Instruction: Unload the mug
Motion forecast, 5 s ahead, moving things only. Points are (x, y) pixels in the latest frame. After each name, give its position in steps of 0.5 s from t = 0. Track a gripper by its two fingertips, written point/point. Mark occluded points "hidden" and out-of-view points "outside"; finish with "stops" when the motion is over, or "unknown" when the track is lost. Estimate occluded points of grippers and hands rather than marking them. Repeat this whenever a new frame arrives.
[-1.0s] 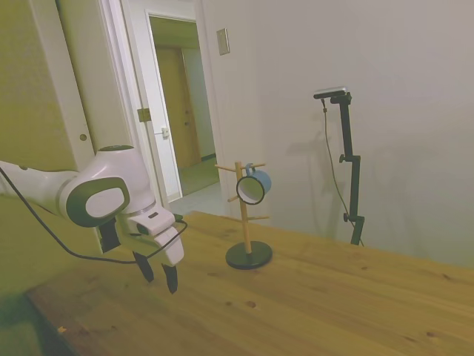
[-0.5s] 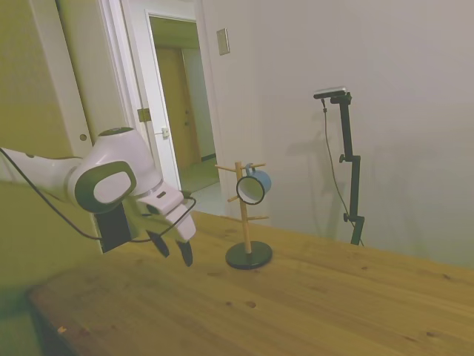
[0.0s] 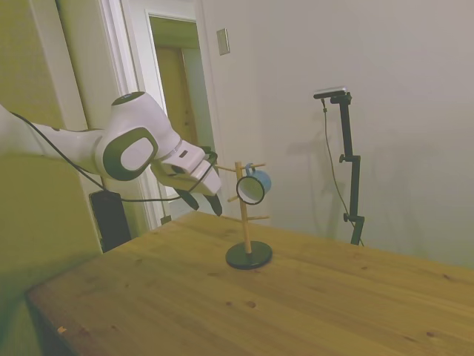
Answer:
blue enamel mug: (254, 185) (254, 185) (254, 185) (254, 185) (254, 185) (253, 185) (253, 184) (253, 185) (252, 183) (254, 180) (261, 178)
gripper: (220, 212)/(199, 207) (237, 198)/(216, 192) (259, 194)/(237, 188) (269, 196)/(247, 190) (275, 194)/(252, 188) (279, 194)/(257, 189) (278, 193)/(255, 189) (272, 192)/(259, 190) (267, 190)/(263, 190) (268, 188)/(268, 188) (274, 183)/(274, 183)

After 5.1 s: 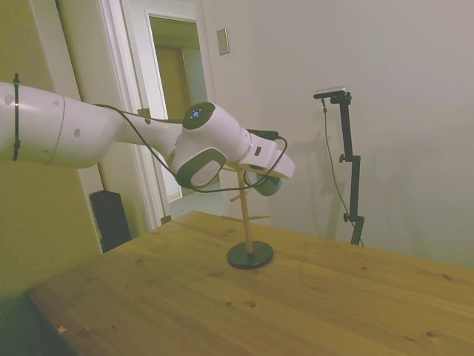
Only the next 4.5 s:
blue enamel mug: (263, 178) (286, 195) (245, 238) (230, 259) (222, 275) (220, 286) stops
gripper: (276, 182)/(276, 182) (299, 197)/(299, 197) (267, 243)/(267, 243) (229, 273)/(229, 273) (223, 283)/(223, 283) (235, 292)/(235, 292) (236, 293)/(236, 293) (235, 292)/(235, 292) (242, 283)/(232, 279) (237, 254)/(216, 245)

